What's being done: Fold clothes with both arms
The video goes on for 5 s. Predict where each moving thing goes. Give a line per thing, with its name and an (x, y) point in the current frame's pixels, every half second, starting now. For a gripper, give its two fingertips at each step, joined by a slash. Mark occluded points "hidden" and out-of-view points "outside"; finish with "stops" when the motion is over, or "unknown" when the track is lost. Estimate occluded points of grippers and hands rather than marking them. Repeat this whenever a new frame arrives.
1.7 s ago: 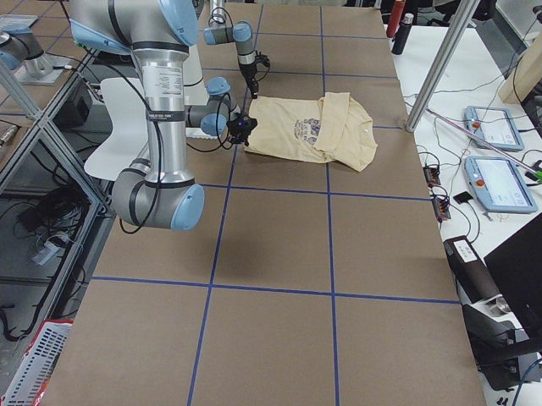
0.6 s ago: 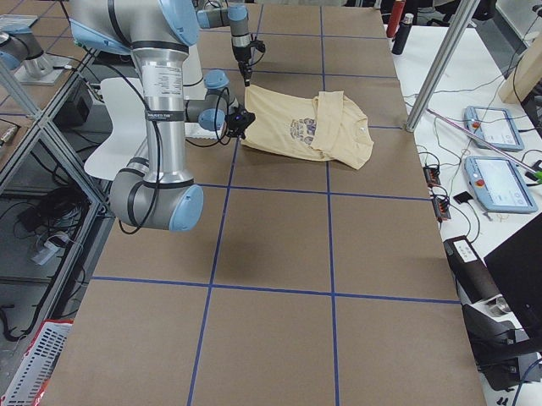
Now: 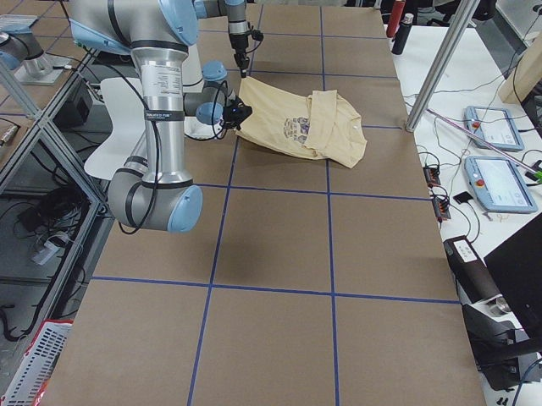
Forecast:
pale yellow printed shirt: (306, 124) (310, 124) (315, 124) (320, 124) (324, 125) (327, 126) (330, 127) stops
robot's left gripper: (245, 79)/(245, 79) (249, 73)/(249, 73) (265, 72)/(265, 72) (279, 70)/(279, 70) (301, 67)/(302, 67) (323, 69)/(323, 69) (336, 77)/(337, 77) (341, 84)/(342, 84) (342, 86)/(343, 86) (343, 87)/(344, 87) (346, 81)/(350, 83)
robot's right gripper: (240, 129)/(239, 129) (249, 127)/(249, 127) (278, 131)/(278, 131) (305, 139)/(305, 139) (322, 140)/(322, 140) (339, 145)/(339, 145) (357, 150)/(357, 150) (362, 156)/(361, 156) (361, 159)/(360, 160) (362, 158)/(360, 160) (366, 149)/(359, 155)

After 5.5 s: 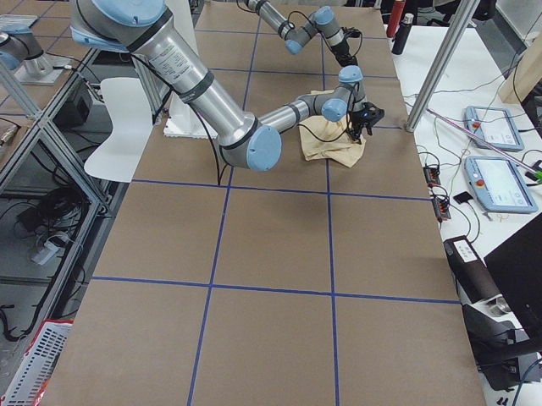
robot's right gripper: (369, 135)/(360, 143) (366, 132)/(356, 141) (364, 133)/(353, 143) (362, 135)/(353, 143) (359, 138)/(355, 142) (358, 139)/(358, 139) (362, 137)/(362, 137) (368, 136)/(368, 136) (366, 141)/(366, 141) (366, 143)/(366, 143) (370, 141)/(363, 145)

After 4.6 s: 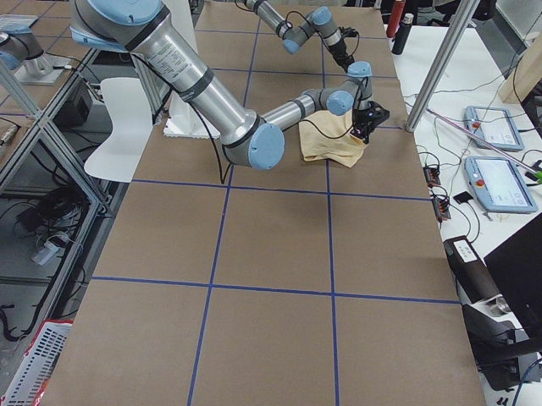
pale yellow printed shirt: (334, 128) (334, 128) (334, 128) (334, 128) (334, 128) (334, 128) (334, 128) (325, 130) (311, 132) (297, 135) (292, 136)
robot's left gripper: (348, 73)/(354, 74) (348, 73)/(353, 74) (348, 73)/(353, 74) (348, 73)/(353, 74) (348, 73)/(353, 74) (348, 72)/(354, 74) (349, 72)/(354, 74) (349, 72)/(354, 74) (349, 72)/(354, 73) (343, 70)/(348, 70) (321, 78)/(326, 78)
robot's right gripper: (366, 143)/(366, 143) (370, 139)/(361, 145) (344, 138)/(334, 145) (322, 144)/(311, 152) (315, 149)/(303, 157) (311, 152)/(299, 160) (311, 153)/(300, 161) (307, 156)/(306, 156) (297, 142)/(296, 142) (252, 132)/(252, 132) (233, 129)/(227, 132)

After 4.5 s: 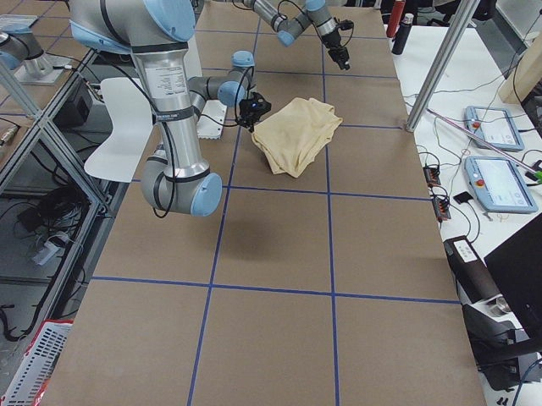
pale yellow printed shirt: (297, 135) (292, 136) (287, 137) (282, 138) (282, 138) (282, 138) (282, 138) (283, 137) (300, 125) (314, 116) (320, 114)
robot's left gripper: (344, 70)/(348, 70) (322, 78)/(326, 78) (297, 87)/(303, 93) (290, 94)/(295, 101) (290, 97)/(294, 102) (291, 99)/(294, 103) (291, 101)/(293, 104) (295, 101)/(295, 101) (320, 89)/(320, 89) (356, 86)/(356, 87) (362, 78)/(365, 83)
robot's right gripper: (253, 132)/(252, 132) (233, 129)/(228, 132) (250, 114)/(235, 125) (271, 110)/(256, 122) (276, 112)/(261, 124) (277, 114)/(262, 126) (278, 116)/(263, 128) (279, 117)/(264, 129) (285, 117)/(270, 129) (294, 113)/(280, 126) (297, 113)/(282, 126)

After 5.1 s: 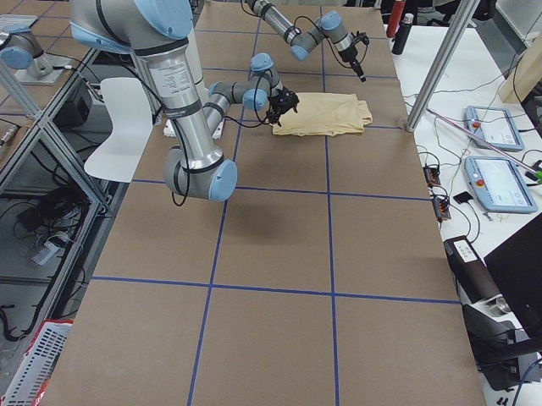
robot's left gripper: (361, 77)/(364, 81) (356, 72)/(358, 76) (355, 71)/(358, 75) (355, 71)/(358, 75) (355, 71)/(358, 75) (355, 71)/(358, 74) (353, 69)/(356, 73) (353, 69)/(356, 73) (353, 70)/(356, 73) (335, 74)/(339, 76) (295, 87)/(300, 88)
robot's right gripper: (295, 114)/(280, 126) (285, 120)/(270, 129) (288, 119)/(274, 126) (287, 121)/(273, 127) (284, 123)/(271, 129) (279, 125)/(275, 127) (278, 126)/(278, 126) (278, 124)/(278, 125) (280, 123)/(279, 123) stops

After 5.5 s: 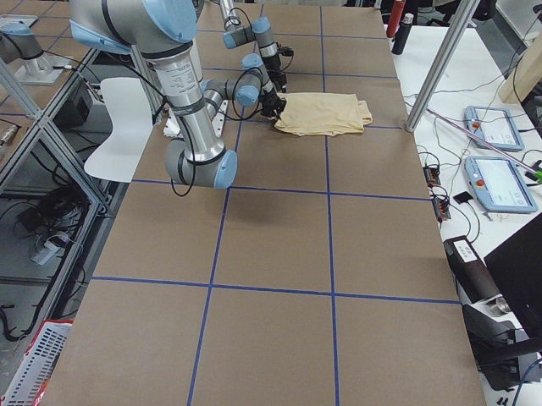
pale yellow printed shirt: (321, 114) (321, 114) (321, 114) (321, 114) (321, 114) (321, 114) (321, 114) (321, 114) (314, 114) (308, 114) (302, 114)
robot's left gripper: (280, 92)/(285, 93) (277, 91)/(282, 92) (275, 92)/(281, 94) (274, 93)/(280, 95) (274, 93)/(279, 95) (274, 94)/(279, 95) (275, 95)/(279, 96) (276, 95)/(276, 95) (273, 92)/(273, 92) (267, 80)/(267, 80) (269, 74)/(269, 74)
robot's right gripper: (280, 120)/(280, 120) (280, 120)/(280, 120) (280, 120)/(280, 120) (280, 120)/(280, 121) (280, 121)/(280, 121) (280, 121)/(280, 121) (280, 120)/(280, 121) (280, 121)/(280, 121) (279, 120)/(279, 120) (271, 112)/(271, 112) (273, 103)/(273, 103)

